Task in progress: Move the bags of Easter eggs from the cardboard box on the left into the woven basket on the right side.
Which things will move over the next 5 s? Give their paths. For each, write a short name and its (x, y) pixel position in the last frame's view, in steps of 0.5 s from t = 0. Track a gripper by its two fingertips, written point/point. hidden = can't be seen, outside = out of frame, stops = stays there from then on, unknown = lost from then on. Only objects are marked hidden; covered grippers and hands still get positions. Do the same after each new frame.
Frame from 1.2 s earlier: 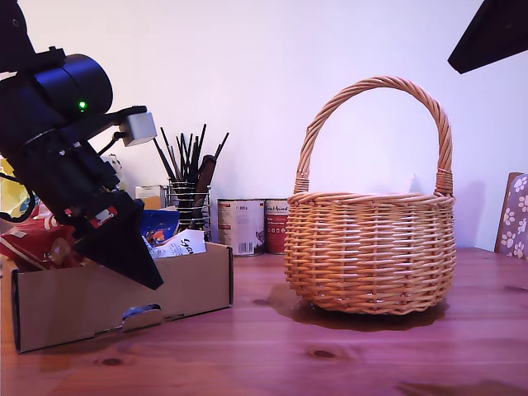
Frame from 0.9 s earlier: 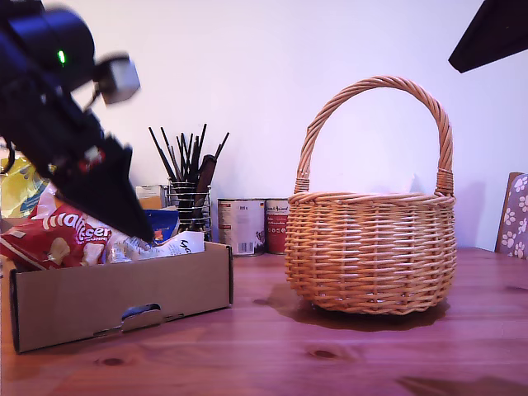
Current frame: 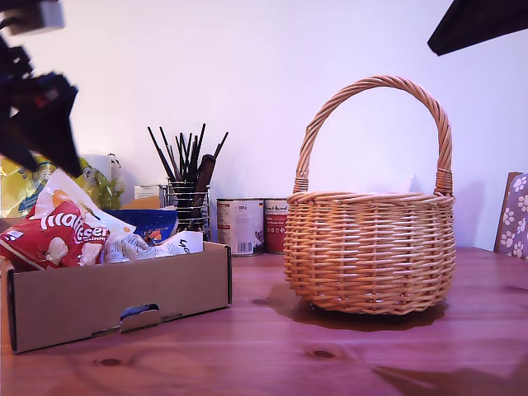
red Malteser bag: (55, 245) (53, 236) (50, 222) (47, 207) (120, 122) (250, 78) (321, 105) (345, 142) hidden hidden hidden
white and yellow candy bag: (78, 222) (76, 214) (74, 202) (72, 190) (146, 101) (271, 54) (333, 71) (352, 99) hidden hidden hidden
left gripper: (35, 171)/(78, 177) (25, 173)/(68, 178) (46, 192)/(70, 191) (67, 211)/(73, 204) (141, 125)/(146, 118) (267, 77)/(272, 69) (335, 101)/(338, 94) (353, 131)/(360, 125) (344, 116)/(365, 112) (277, 116)/(303, 113) (173, 125)/(196, 123)
right gripper: (439, 55)/(428, 44) (437, 60)/(426, 48) (436, 59)/(426, 48) (436, 59)/(426, 47) (452, 57)/(441, 45) outside outside outside outside outside outside

